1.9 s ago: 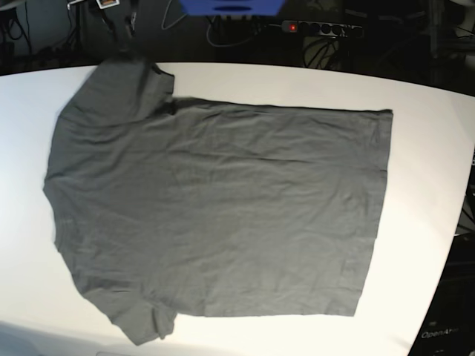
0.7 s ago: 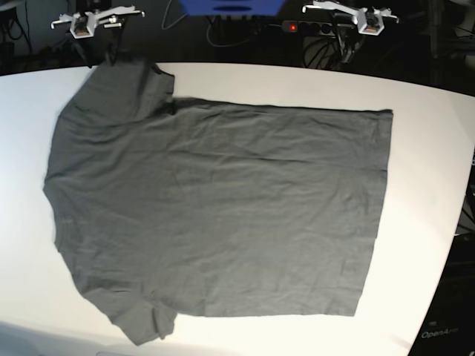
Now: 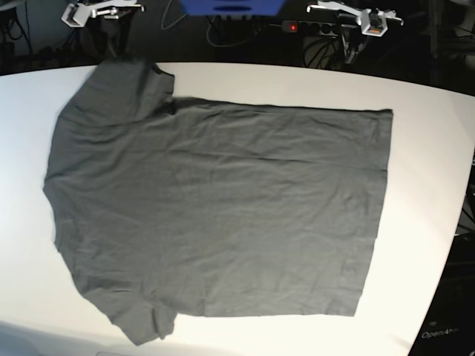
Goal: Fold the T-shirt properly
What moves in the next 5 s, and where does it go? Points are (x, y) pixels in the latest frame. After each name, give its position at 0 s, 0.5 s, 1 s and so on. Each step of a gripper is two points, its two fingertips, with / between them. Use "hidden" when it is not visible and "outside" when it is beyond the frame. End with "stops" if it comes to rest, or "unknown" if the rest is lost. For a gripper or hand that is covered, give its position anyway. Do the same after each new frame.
robot's left gripper: (344, 61)/(343, 61) (347, 61)/(346, 61) (347, 61)/(346, 61) (347, 61)/(346, 61) (347, 61)/(345, 61) (347, 61)/(346, 61) (347, 61)/(346, 61) (347, 61)/(346, 61) (346, 66)/(345, 66) (389, 90)/(388, 90) (425, 107)/(424, 107)
robot's right gripper: (114, 54)/(99, 51) (116, 57)/(101, 54) (106, 60)/(85, 55) (98, 60)/(81, 53) (109, 60)/(92, 55) (112, 69)/(94, 64) (117, 70)/(102, 67) (116, 64)/(115, 64) stops

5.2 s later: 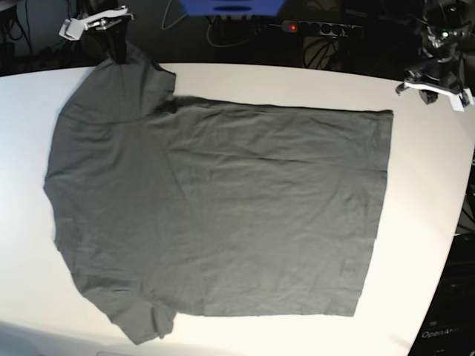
gray T-shirt: (209, 200) (209, 200) (209, 200) (207, 196) (206, 194) (206, 194) (206, 194) (206, 194) (204, 191) stops
robot's left gripper: (428, 104)/(427, 104) (429, 105)/(428, 105) (382, 117)/(381, 117) (420, 117)/(419, 117) (409, 114)/(408, 114) (421, 123)/(393, 123) (408, 127)/(382, 129) (400, 129)/(374, 129) (388, 127)/(385, 127) (384, 129)/(382, 129) (384, 127)/(383, 127)
robot's right gripper: (115, 64)/(114, 64) (115, 65)/(114, 64) (115, 65)/(114, 64) (117, 68)/(116, 68) (116, 71)/(115, 71) (116, 72)/(115, 72) (116, 72)/(115, 72) (115, 72)/(115, 72) (117, 76)/(116, 76) stops

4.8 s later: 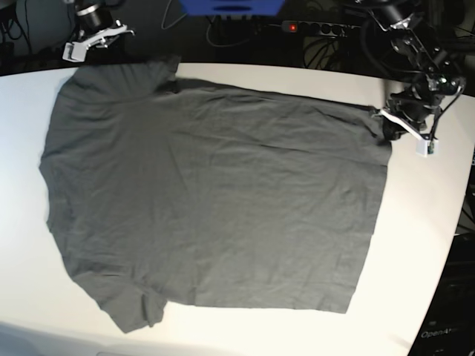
gray T-shirt: (204, 191) (204, 191) (205, 191) (209, 186) (214, 184) (213, 198) (211, 211) (211, 216) (210, 222) stops
robot's left gripper: (384, 127)/(383, 127) (384, 127)/(382, 127) (383, 125)/(382, 125) (385, 112)/(384, 112) (398, 107)/(396, 107) (400, 132)/(399, 132) (404, 166)/(402, 166) (405, 192)/(404, 192) (391, 213)/(390, 213) (393, 209)/(391, 209) (397, 228)/(396, 228)
robot's right gripper: (117, 77)/(117, 77) (113, 70)/(112, 71) (95, 86)/(94, 86) (86, 108)/(86, 108) (84, 130)/(83, 130) (79, 150)/(79, 150) (78, 181)/(78, 181) (76, 207)/(75, 208) (71, 217)/(70, 218) (86, 222)/(85, 223) (80, 232)/(79, 233)

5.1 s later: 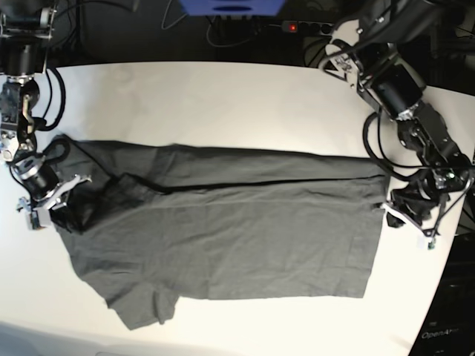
robot's left gripper: (393, 224)/(391, 224) (385, 200)/(383, 200) (401, 186)/(400, 186) (406, 188)/(386, 186) (391, 192)/(372, 191) (388, 191)/(368, 191) (388, 191)/(369, 190) (384, 195)/(364, 194) (386, 191)/(367, 191) (386, 192)/(367, 191) (377, 191)/(358, 191)
robot's right gripper: (78, 233)/(77, 233) (82, 229)/(81, 229) (82, 228)/(81, 228) (96, 220)/(95, 220) (95, 219)/(94, 220) (96, 215)/(95, 215) stops

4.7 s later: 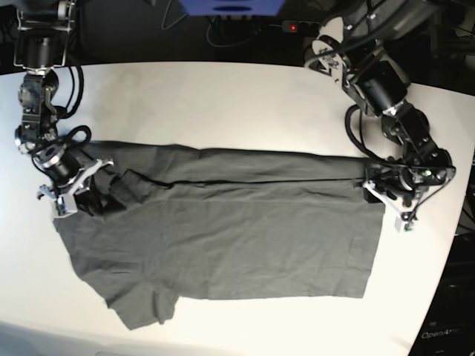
robot's left gripper: (386, 195)/(367, 195) (376, 191)/(357, 191) (367, 192)/(365, 192) (376, 196)/(373, 197) (373, 215)/(370, 216) (380, 222)/(377, 223) (388, 218)/(386, 219) (391, 231)/(389, 232) (373, 234)/(371, 235) (380, 234)/(378, 235) (385, 232)/(378, 233)
robot's right gripper: (98, 214)/(98, 215) (98, 214)/(97, 214) (98, 214)/(97, 214) (98, 216)/(97, 216) (98, 217)/(97, 217) (103, 227)/(102, 227) (102, 238)/(101, 239) (94, 242)/(93, 242) (95, 240)/(94, 241) (95, 239)/(94, 239) (96, 235)/(95, 235)

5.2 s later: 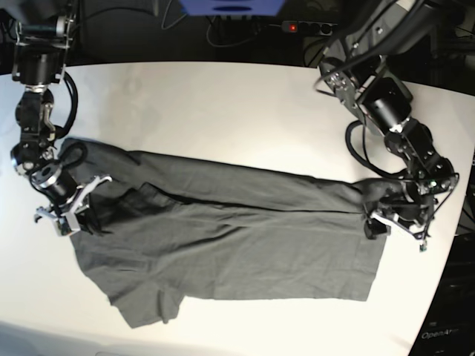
robot's left gripper: (395, 230)/(369, 234) (396, 222)/(364, 226) (394, 214)/(362, 218) (394, 214)/(362, 218) (393, 214)/(361, 218) (378, 214)/(376, 214) (375, 204)/(374, 204) (372, 207)/(371, 207) (386, 185)/(385, 185) (398, 165)/(397, 165) (402, 149)/(401, 149)
robot's right gripper: (96, 232)/(95, 233) (97, 228)/(96, 228) (112, 220)/(80, 234) (89, 208)/(89, 209) (100, 186)/(100, 186) (104, 186)/(104, 186) (104, 181)/(104, 181) (99, 175)/(98, 175) (94, 166)/(94, 166) (95, 158)/(95, 159) (91, 157)/(91, 157)

